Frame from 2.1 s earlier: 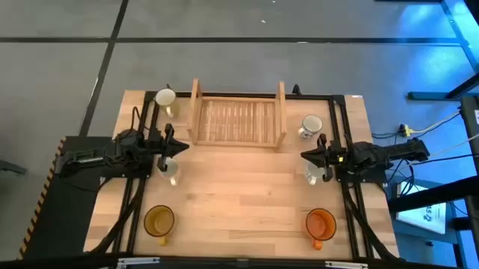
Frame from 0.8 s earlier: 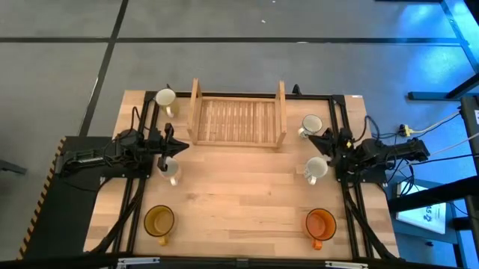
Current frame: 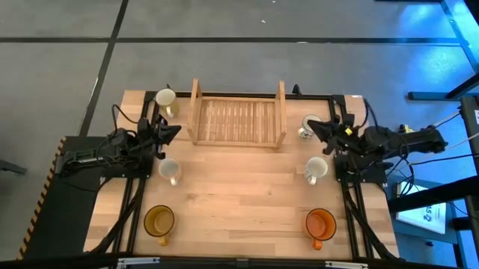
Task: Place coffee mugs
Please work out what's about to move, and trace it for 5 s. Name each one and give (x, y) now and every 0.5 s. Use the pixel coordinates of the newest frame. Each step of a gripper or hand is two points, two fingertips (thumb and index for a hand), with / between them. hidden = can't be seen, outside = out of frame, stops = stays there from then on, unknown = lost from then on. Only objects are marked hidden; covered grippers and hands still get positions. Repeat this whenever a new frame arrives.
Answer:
white patterned mug: (315, 170) (315, 170) (315, 170) (315, 170) (315, 170) (315, 170) (302, 167) (279, 153) (273, 122) (271, 102) (271, 101)
robot's right gripper: (306, 123)/(306, 123) (292, 144)/(292, 144) (308, 170)/(308, 169) (306, 169)/(314, 167) (302, 171)/(310, 168) (307, 172)/(309, 172) (293, 172)/(293, 172) (263, 155)/(263, 155) (253, 115)/(253, 115) (263, 107)/(263, 107) (264, 106)/(264, 106)

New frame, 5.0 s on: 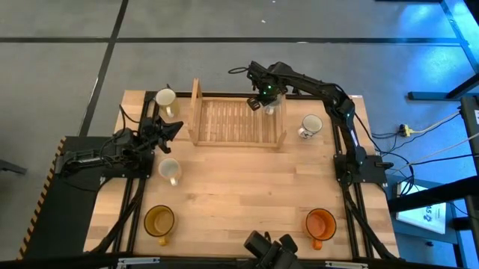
white patterned mug: (271, 101) (267, 98) (261, 100) stops
robot's right gripper: (264, 105)/(264, 105) (259, 102)/(259, 101) (254, 107)/(254, 107) (259, 103)/(259, 102) (259, 105)/(260, 105) (256, 105)/(260, 103) (255, 101)/(261, 98) (262, 99)/(267, 94) (291, 107)/(298, 102) (308, 123)/(315, 122) (300, 121)/(307, 120)

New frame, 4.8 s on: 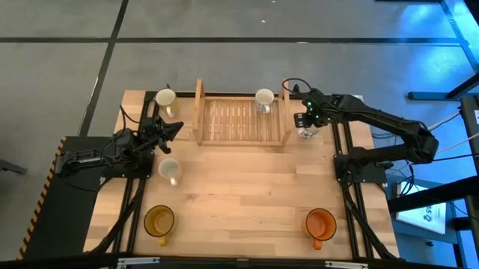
white mug with dark rim: (310, 126) (310, 126) (311, 126) (316, 127) (318, 129) (311, 135) (289, 142) (266, 150) (249, 140) (240, 104) (242, 95)
robot's right gripper: (304, 123)/(311, 122) (299, 122)/(306, 122) (302, 123)/(305, 122) (308, 128)/(310, 127) (310, 128)/(310, 128) (307, 139)/(307, 139) (298, 165)/(298, 165) (275, 179)/(275, 179) (240, 138)/(240, 138) (235, 106)/(235, 106) (238, 96)/(238, 96)

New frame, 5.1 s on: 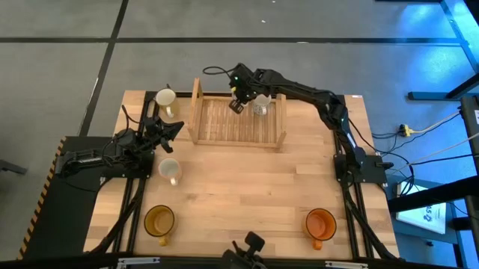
robot's left gripper: (183, 122)/(183, 123) (183, 122)/(183, 122) (183, 122)/(183, 122) (183, 122)/(183, 122) (183, 122)/(183, 122) (183, 122)/(183, 122) (183, 122)/(183, 122) (183, 123)/(184, 124) (184, 137)/(185, 142) (172, 144)/(175, 148) (166, 151)/(168, 156)
robot's right gripper: (239, 98)/(239, 98) (239, 102)/(239, 102) (243, 105)/(243, 105) (242, 106)/(242, 105) (238, 106)/(241, 103) (236, 102)/(240, 99) (233, 98)/(237, 95) (218, 126)/(220, 121) (233, 152)/(236, 144) (265, 171)/(267, 165) (275, 175)/(277, 170)

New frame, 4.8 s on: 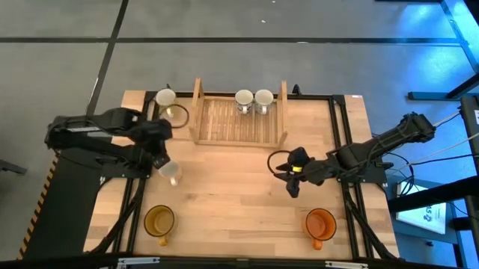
cream mug with pale interior: (171, 171) (171, 171) (171, 171) (171, 172) (178, 166) (194, 148) (206, 125) (219, 102) (221, 103) stops
operator's hand: outside outside outside outside outside outside outside (189, 254)/(184, 241) (192, 247)/(188, 234) (194, 245)/(190, 231) (196, 244)/(191, 230)
robot's left gripper: (163, 152)/(166, 157) (169, 153)/(171, 159) (168, 159)/(169, 164) (168, 162)/(169, 165) (176, 161)/(176, 162) (193, 132)/(193, 133) (212, 100)/(212, 101) (218, 93)/(218, 94) (220, 94)/(220, 95) stops

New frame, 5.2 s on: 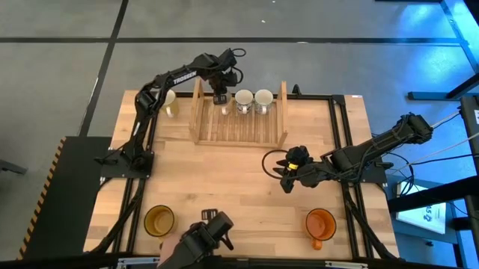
operator's hand: (196, 244)/(192, 230) (197, 244)/(193, 226) (199, 245)/(194, 226) (195, 257)/(187, 243) outside outside outside outside outside outside outside
robot's left gripper: (223, 92)/(224, 94) (225, 90)/(225, 94) (226, 84)/(227, 89) (228, 83)/(229, 88) (213, 107)/(214, 112) (197, 140)/(198, 144) (192, 159)/(192, 165) (190, 167)/(188, 173) stops
robot's right gripper: (273, 169)/(276, 164) (273, 169)/(277, 164) (273, 169)/(277, 164) (273, 171)/(276, 166) (272, 174)/(275, 169) (266, 184)/(268, 179) (263, 218)/(266, 212) (292, 237)/(298, 234) (307, 254)/(314, 252) (316, 249)/(323, 247) (310, 244)/(320, 241)

